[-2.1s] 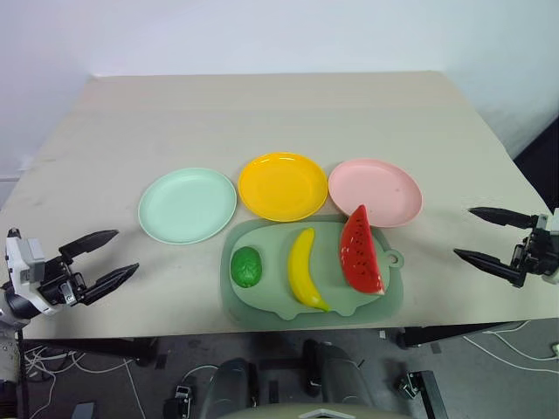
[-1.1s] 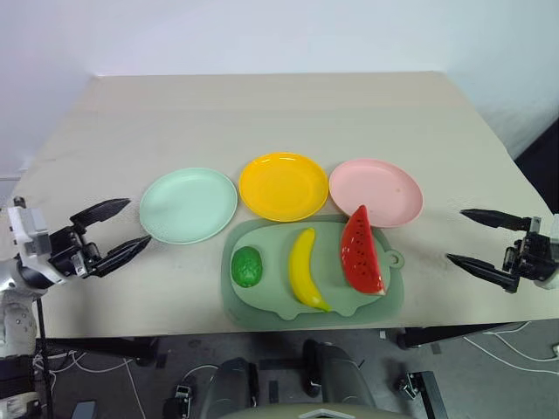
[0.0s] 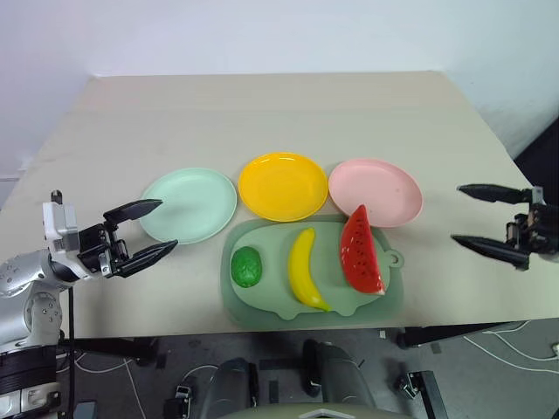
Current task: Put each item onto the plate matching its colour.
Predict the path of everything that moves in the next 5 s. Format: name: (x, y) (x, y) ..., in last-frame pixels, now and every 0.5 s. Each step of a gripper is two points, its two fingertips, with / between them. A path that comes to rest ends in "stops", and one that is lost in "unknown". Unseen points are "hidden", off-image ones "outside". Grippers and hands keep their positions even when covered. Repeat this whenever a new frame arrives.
red watermelon slice: (360, 251) (361, 251) (363, 253) (362, 257) (356, 245) (356, 197) (381, 182) (392, 160) (383, 188) (362, 188) (368, 187)
left gripper: (162, 201)/(178, 241) (174, 222)/(189, 262) (185, 235)/(201, 275) (188, 235)/(204, 274) stops
right gripper: (457, 188)/(451, 236) (414, 205)/(402, 235) (373, 234)/(354, 252) (369, 249)/(348, 275) (357, 236)/(342, 266) (359, 198)/(339, 217) (383, 181)/(365, 199) (395, 161)/(377, 182) (392, 184)/(373, 208) (385, 185)/(368, 216) (395, 161)/(381, 189)

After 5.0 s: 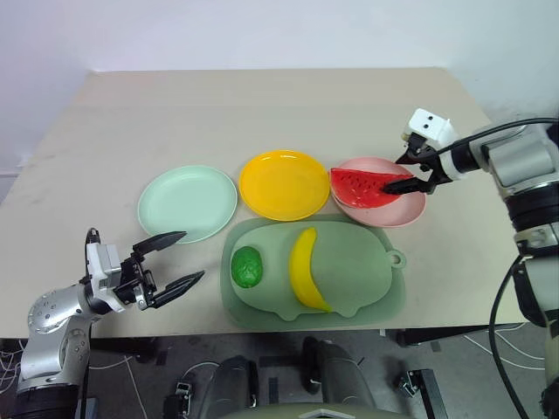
yellow banana: (302, 271) (302, 271) (302, 271) (298, 276) (296, 285) (282, 252) (267, 188) (278, 180) (276, 182) (278, 182) (280, 182)
left gripper: (187, 232)/(204, 271) (188, 231)/(206, 270) (189, 231)/(206, 270) (189, 233)/(206, 273) (190, 234)/(206, 273) (192, 232)/(209, 272) (195, 232)/(212, 271) (195, 232)/(212, 271) (195, 232)/(213, 271) (198, 230)/(214, 271) (202, 229)/(218, 270)
right gripper: (395, 161)/(381, 189) (338, 188)/(348, 230) (293, 231)/(315, 273) (282, 252)/(304, 282) (285, 268)/(302, 288) (277, 237)/(285, 257) (267, 177)/(267, 196) (280, 156)/(276, 177) (295, 137)/(284, 172) (358, 179)/(352, 218) (414, 218)/(411, 263)

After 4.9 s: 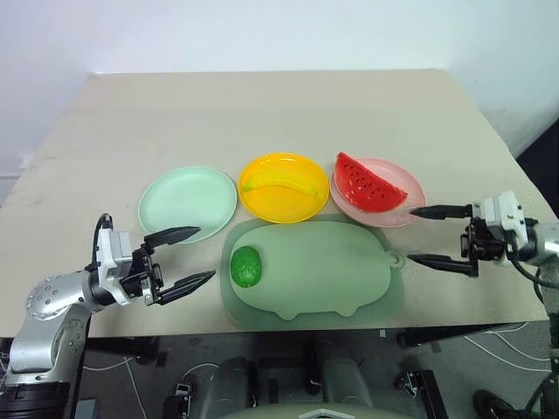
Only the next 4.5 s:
green lime: (246, 266) (246, 266) (246, 266) (247, 268) (248, 265) (208, 198) (188, 202) (192, 203) stops
left gripper: (201, 229)/(216, 271) (218, 232)/(238, 267) (238, 237)/(265, 263) (250, 242)/(278, 264) (245, 249)/(271, 270) (201, 179)/(233, 199) (180, 185)/(212, 200) (161, 146)/(197, 162) (131, 193)/(159, 220) (95, 230)/(126, 257)
right gripper: (409, 212)/(407, 256) (411, 218)/(406, 262) (407, 217)/(400, 261) (401, 218)/(393, 261) (400, 213)/(390, 257) (395, 209)/(386, 251) (389, 206)/(380, 248) (388, 206)/(380, 248) (412, 203)/(399, 244) (478, 216)/(455, 255)

